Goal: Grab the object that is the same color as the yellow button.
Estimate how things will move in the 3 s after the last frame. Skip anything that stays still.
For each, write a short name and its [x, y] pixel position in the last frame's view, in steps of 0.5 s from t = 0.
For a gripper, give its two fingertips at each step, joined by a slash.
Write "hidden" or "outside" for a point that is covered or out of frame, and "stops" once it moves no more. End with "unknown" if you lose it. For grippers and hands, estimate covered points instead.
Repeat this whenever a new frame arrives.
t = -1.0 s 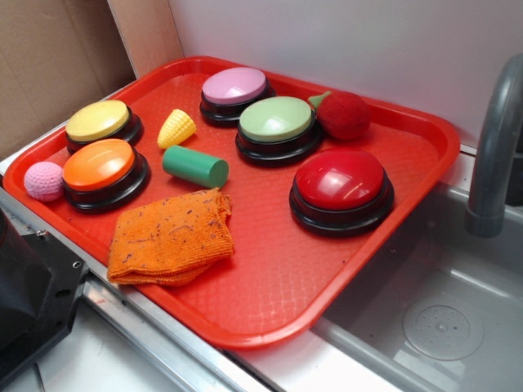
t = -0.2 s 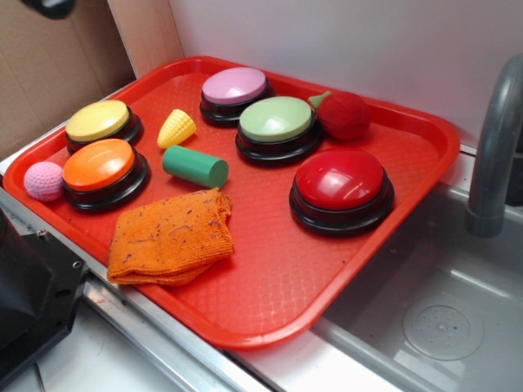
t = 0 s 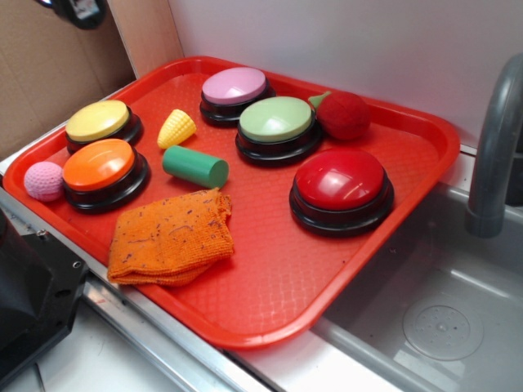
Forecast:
yellow toy corn: [177, 129] [177, 129] [177, 129] [176, 129] [176, 130] [156, 94] [147, 69]
robot's right gripper: [65, 13]/[97, 29] [129, 64]/[160, 80] [157, 100]/[186, 117] [171, 132]/[197, 151] [178, 132]/[199, 147] [165, 95]/[188, 109] [163, 68]/[187, 84]

